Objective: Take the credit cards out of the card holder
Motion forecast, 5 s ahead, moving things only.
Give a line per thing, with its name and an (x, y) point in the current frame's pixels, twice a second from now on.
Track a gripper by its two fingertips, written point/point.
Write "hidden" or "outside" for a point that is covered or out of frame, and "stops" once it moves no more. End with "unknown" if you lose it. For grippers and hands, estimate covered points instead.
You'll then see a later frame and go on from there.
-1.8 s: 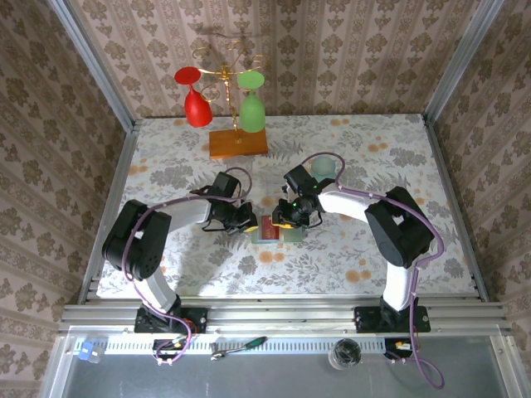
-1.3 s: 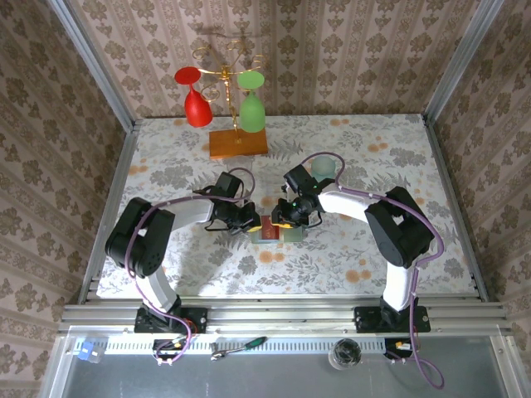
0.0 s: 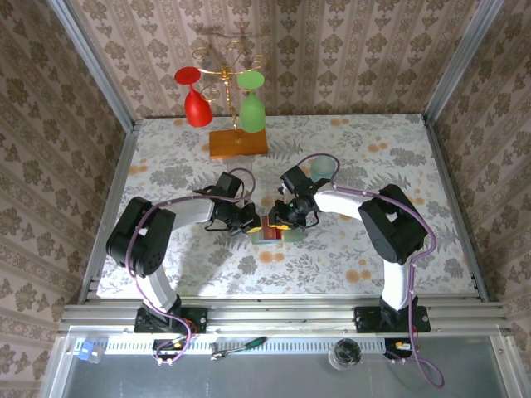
red VIP credit card: (272, 227) (273, 227) (273, 227) (273, 227) (273, 227) (271, 226) (272, 226) (278, 224) (283, 216) (289, 197) (287, 180)
robot's left gripper: (260, 227)/(260, 227) (260, 227)/(260, 227) (263, 226)/(263, 226) (262, 228)/(263, 228) (262, 228)/(262, 228) (262, 228)/(262, 228) (262, 228)/(262, 228) (261, 228)/(261, 228) (259, 224)/(260, 224) (250, 223)/(251, 222) (249, 225)/(250, 224)
robot's right gripper: (271, 224)/(278, 226) (272, 222)/(279, 224) (277, 221)/(284, 223) (279, 221)/(285, 223) (277, 223)/(283, 225) (276, 223)/(279, 224) (276, 223)/(278, 225) (282, 221)/(282, 221) (288, 215)/(288, 215) (295, 196)/(295, 196) (288, 177)/(288, 177)

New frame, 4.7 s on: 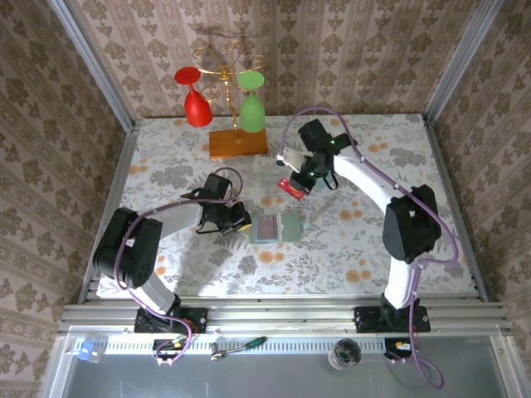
red VIP credit card: (291, 188) (285, 175) (285, 178) (285, 185) (285, 191) stops
robot's right gripper: (293, 185)/(293, 185) (285, 172)/(285, 172) (285, 175)/(285, 175) (285, 181)/(285, 181) (284, 188)/(284, 188) (281, 185)/(281, 181) (281, 181)/(283, 176) (273, 205)/(278, 203) (272, 216)/(278, 216) (262, 224)/(273, 225) (259, 225)/(269, 227)

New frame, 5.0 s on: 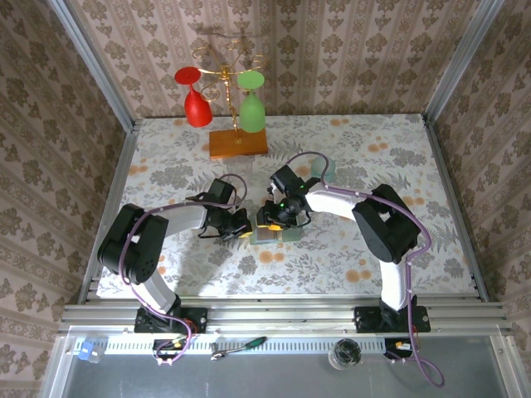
robot's left gripper: (250, 232)/(251, 232) (250, 231)/(250, 231) (250, 230)/(250, 230) (255, 224)/(258, 223) (259, 226)/(262, 224) (261, 225)/(263, 223) (264, 220)/(266, 219) (272, 218)/(277, 214) (282, 217)/(288, 213) (277, 218)/(284, 214) (258, 221)/(263, 217)
robot's right gripper: (259, 225)/(269, 227) (265, 226)/(275, 228) (267, 227)/(276, 228) (268, 227)/(277, 228) (268, 227)/(277, 228) (270, 227)/(276, 229) (271, 223)/(277, 225) (280, 214)/(286, 215) (291, 212)/(297, 214) (288, 213)/(295, 215) (274, 218)/(280, 220)

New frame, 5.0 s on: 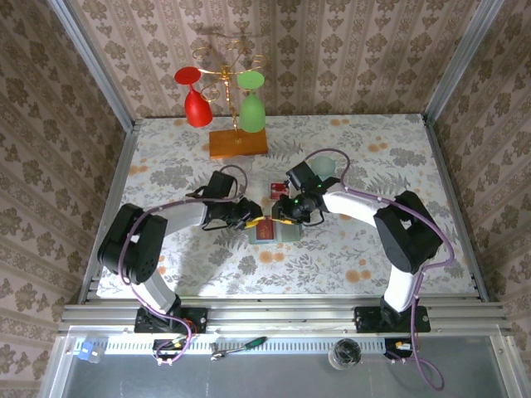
robot's left gripper: (258, 221)/(263, 217) (257, 221)/(258, 220) (256, 225)/(256, 225) (256, 226)/(256, 226) (256, 226)/(256, 226) (256, 226)/(256, 226) (256, 226)/(256, 226) (256, 225)/(256, 225) (259, 226)/(259, 226) stops
robot's right gripper: (274, 218)/(281, 220) (271, 223)/(277, 225) (269, 223)/(275, 225) (269, 225)/(274, 226) (267, 225)/(271, 226) (268, 224)/(273, 226) (270, 225)/(275, 226) (271, 222)/(276, 223) stops

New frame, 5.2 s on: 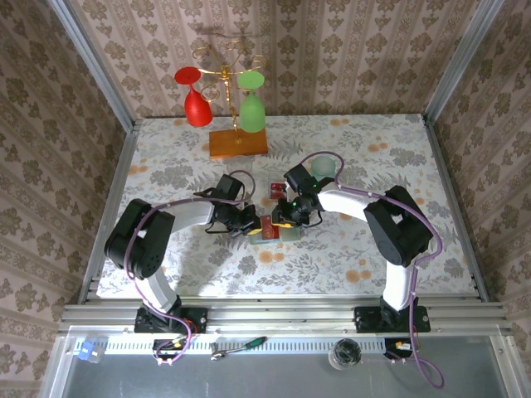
red credit card: (270, 227) (269, 227) (268, 227) (267, 227) (267, 226) (271, 223) (278, 220) (289, 207) (294, 191) (290, 185) (285, 184)
robot's left gripper: (260, 229)/(260, 229) (259, 229)/(259, 229) (258, 229)/(259, 229) (258, 229)/(258, 229) (258, 229)/(258, 229) (258, 229)/(258, 229) (258, 227)/(258, 227) (255, 218)/(256, 218) (252, 219)/(252, 219) stops
robot's right gripper: (275, 222)/(281, 224) (274, 223)/(280, 225) (271, 225)/(276, 227) (272, 226)/(274, 227) (273, 224)/(274, 225) (279, 222)/(280, 223) (284, 218)/(284, 218) (292, 204)/(292, 204) (297, 193)/(297, 193) (287, 179)/(287, 179) (287, 180)/(287, 180)

